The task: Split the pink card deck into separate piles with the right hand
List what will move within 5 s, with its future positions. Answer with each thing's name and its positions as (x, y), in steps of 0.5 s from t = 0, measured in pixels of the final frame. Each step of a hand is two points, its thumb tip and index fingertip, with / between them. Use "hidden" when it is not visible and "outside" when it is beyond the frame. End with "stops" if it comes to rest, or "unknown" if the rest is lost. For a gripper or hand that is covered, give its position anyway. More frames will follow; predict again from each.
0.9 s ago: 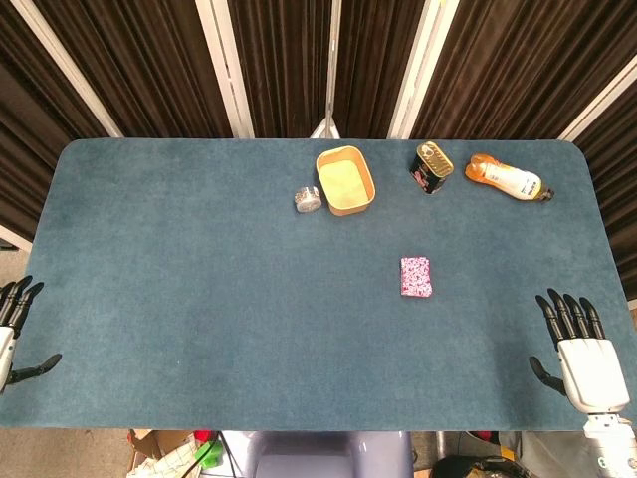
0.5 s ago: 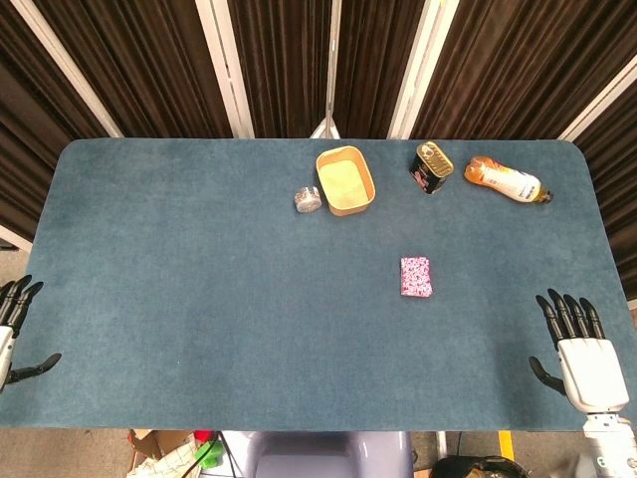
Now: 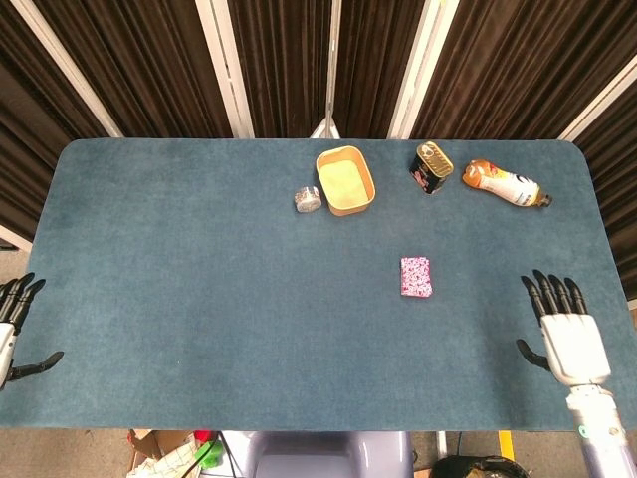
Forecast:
pink card stack: (416, 276) (416, 276) (416, 276) (416, 276) (416, 276) (416, 276) (414, 276) (407, 276) (382, 283) (358, 298) (357, 298)
right robot hand: (519, 341)/(523, 277) (477, 317)/(472, 256) (425, 308)/(417, 250) (413, 304)/(408, 250) (415, 302)/(410, 248) (413, 299)/(409, 248) (410, 298)/(408, 251) (404, 298)/(400, 253) (380, 306)/(374, 259) (358, 321)/(347, 274) (363, 325)/(348, 271)

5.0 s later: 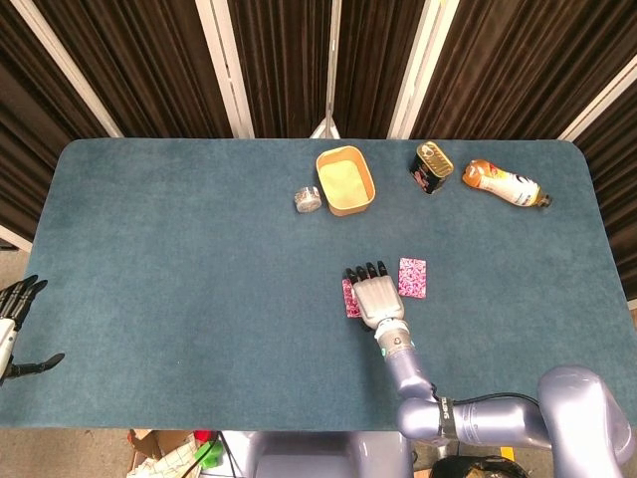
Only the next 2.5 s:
pink card stack: (357, 298) (363, 292) (400, 277) (436, 275) (448, 282) (448, 283)
right robot hand: (363, 325)/(348, 271) (370, 318)/(357, 268) (406, 302)/(399, 253) (439, 299)/(438, 250) (453, 310)/(454, 258) (458, 318)/(457, 260)

